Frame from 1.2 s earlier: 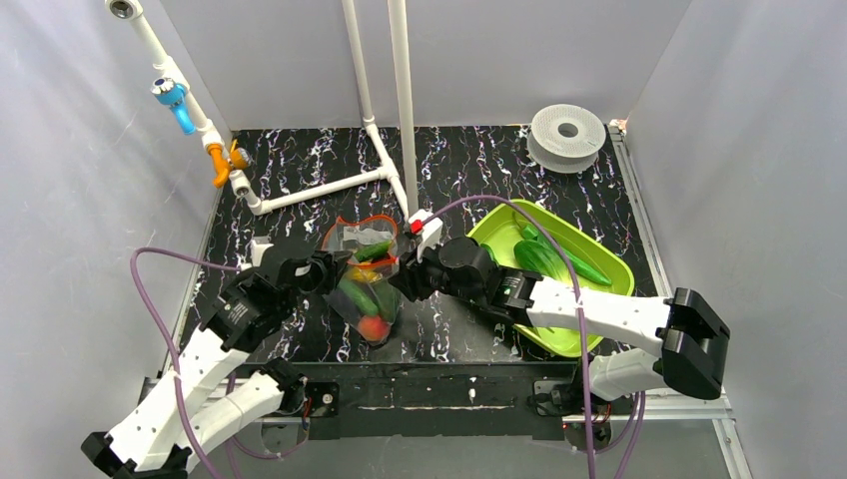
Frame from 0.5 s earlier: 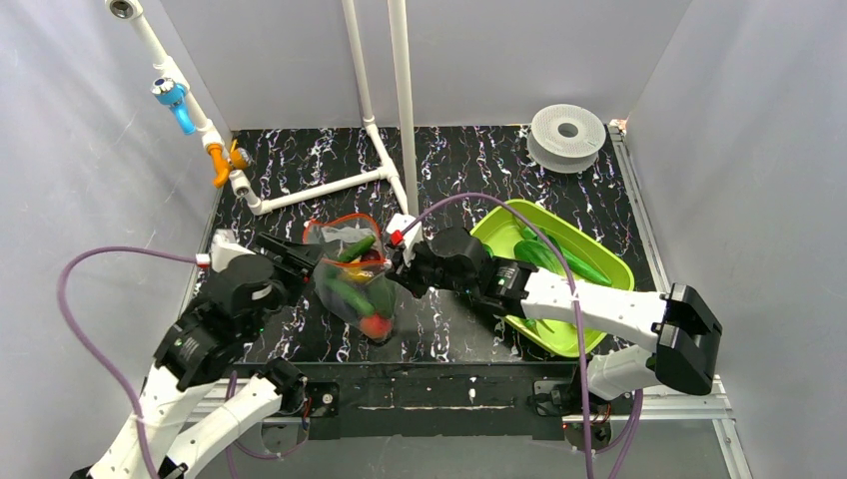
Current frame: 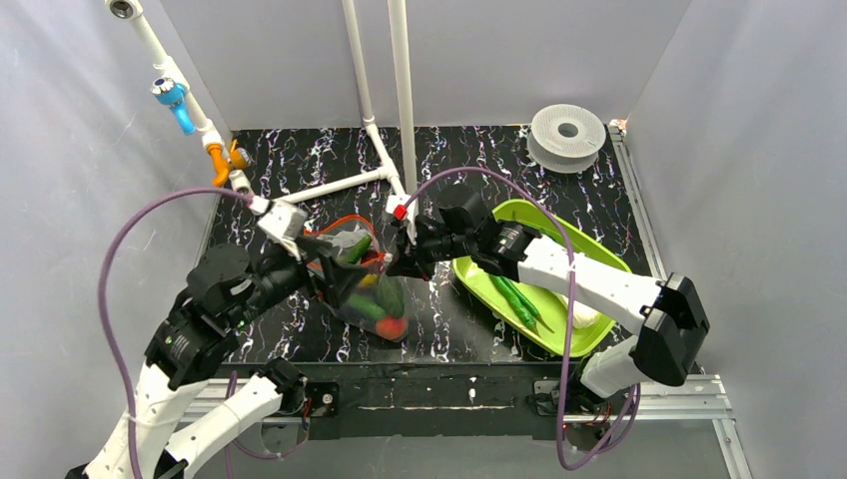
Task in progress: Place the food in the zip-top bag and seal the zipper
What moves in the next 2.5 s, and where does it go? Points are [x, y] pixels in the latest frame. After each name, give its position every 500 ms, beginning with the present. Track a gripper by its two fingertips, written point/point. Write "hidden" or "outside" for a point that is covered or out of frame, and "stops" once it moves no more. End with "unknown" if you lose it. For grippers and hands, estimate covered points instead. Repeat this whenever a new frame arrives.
clear zip-top bag with vegetables: [359, 279] [360, 288] [367, 295] [371, 306] [372, 315] [372, 316]
robot's left gripper: [332, 242]/[365, 267] [379, 240]/[396, 284] [389, 261]/[398, 288] [389, 278]/[389, 278] [381, 285]/[381, 285] [383, 286]/[383, 286]
robot's right gripper: [385, 272]/[385, 272] [392, 286]/[392, 286] [397, 289]/[397, 289] [397, 290]/[397, 284] [389, 296]/[390, 278] [385, 290]/[385, 284]

